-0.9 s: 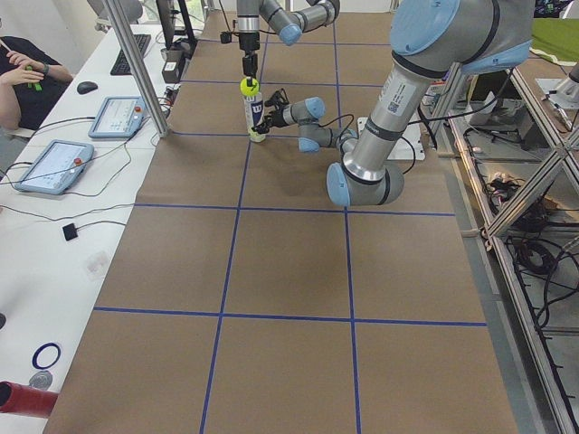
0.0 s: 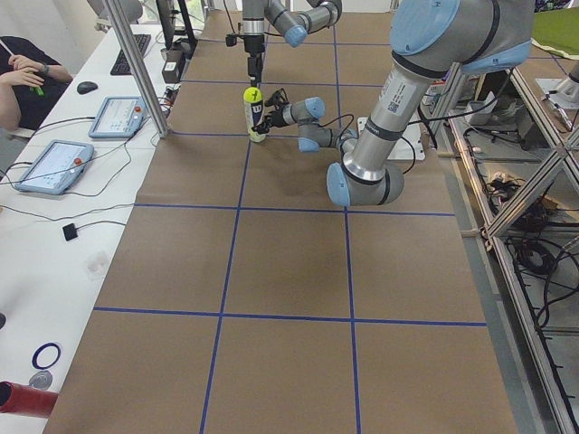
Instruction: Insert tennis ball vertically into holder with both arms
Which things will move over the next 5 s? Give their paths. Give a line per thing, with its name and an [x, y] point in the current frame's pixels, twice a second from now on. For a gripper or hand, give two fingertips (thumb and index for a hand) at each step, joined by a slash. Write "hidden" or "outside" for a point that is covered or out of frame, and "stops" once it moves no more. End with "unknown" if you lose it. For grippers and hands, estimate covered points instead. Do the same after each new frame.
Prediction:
yellow tennis ball: [252, 96] [253, 96] [253, 97] [253, 97] [253, 98] [253, 100] [255, 109] [256, 118] [257, 125] stops
green-handled reacher tool: [18, 63] [19, 64] [20, 65] [21, 65] [21, 66] [21, 65] [18, 59] [15, 52] [14, 47] [20, 44] [26, 41]
human hand on the right: [15, 56]/[9, 61] [16, 57]/[9, 62] [16, 58]/[10, 63] [17, 58]/[10, 64] [17, 58]/[11, 64] [17, 57]/[11, 64] [19, 55]/[12, 59] [21, 52]/[14, 55] [22, 51]/[14, 52] stops
robot's left gripper: [253, 129]/[260, 121] [253, 130]/[260, 121] [253, 132]/[263, 121] [253, 133]/[263, 121] [253, 133]/[263, 121] [253, 133]/[262, 121] [253, 133]/[262, 122] [254, 131]/[263, 120] [258, 131]/[268, 119] [273, 138]/[284, 125] [274, 136]/[286, 122]
robot's right gripper: [253, 89]/[258, 84] [254, 88]/[258, 83] [254, 86]/[258, 82] [253, 85]/[256, 82] [254, 86]/[254, 86] [255, 93]/[255, 93] [256, 95]/[256, 95] [251, 89]/[253, 87] [242, 70]/[246, 67] [229, 45]/[236, 45] [224, 30]/[229, 28]

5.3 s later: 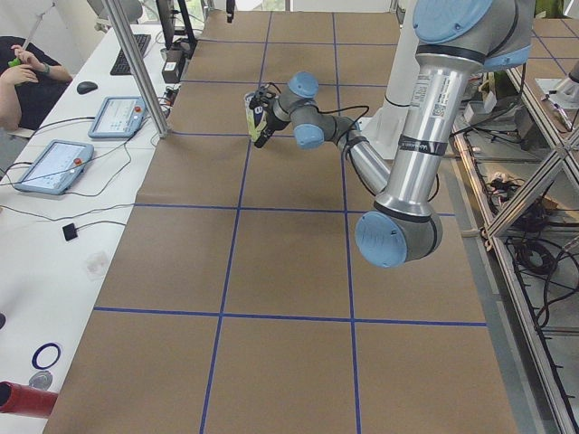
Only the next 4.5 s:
green-handled reacher tool: [29, 40] [35, 49] [40, 59] [46, 68] [48, 71] [49, 70] [47, 66] [36, 54] [25, 42] [19, 35]
human hand on the left: [30, 69]/[38, 80] [28, 70]/[36, 81] [26, 71]/[34, 82] [28, 70]/[35, 81] [48, 65]/[55, 72] [49, 68]/[57, 75] [49, 69]/[56, 76] [44, 66]/[51, 72] [38, 63]/[45, 67] [35, 61]/[42, 65]
human hand on the right: [21, 50]/[13, 49] [24, 58]/[17, 59] [27, 66]/[21, 70] [30, 74]/[25, 80] [36, 83]/[29, 89] [36, 84]/[30, 90] [36, 81]/[30, 87] [33, 67]/[26, 73] [30, 52]/[22, 58] [28, 44]/[20, 50]
robot's left gripper: [258, 145]/[269, 130] [234, 180]/[244, 162] [216, 225]/[226, 200] [215, 286]/[222, 255] [216, 301]/[223, 270] [230, 307]/[235, 275] [239, 315]/[245, 283] stops
robot's right gripper: [230, 25]/[232, 21] [250, 24]/[250, 17] [271, 23]/[269, 14] [278, 12]/[277, 5] [284, 2]/outside stops

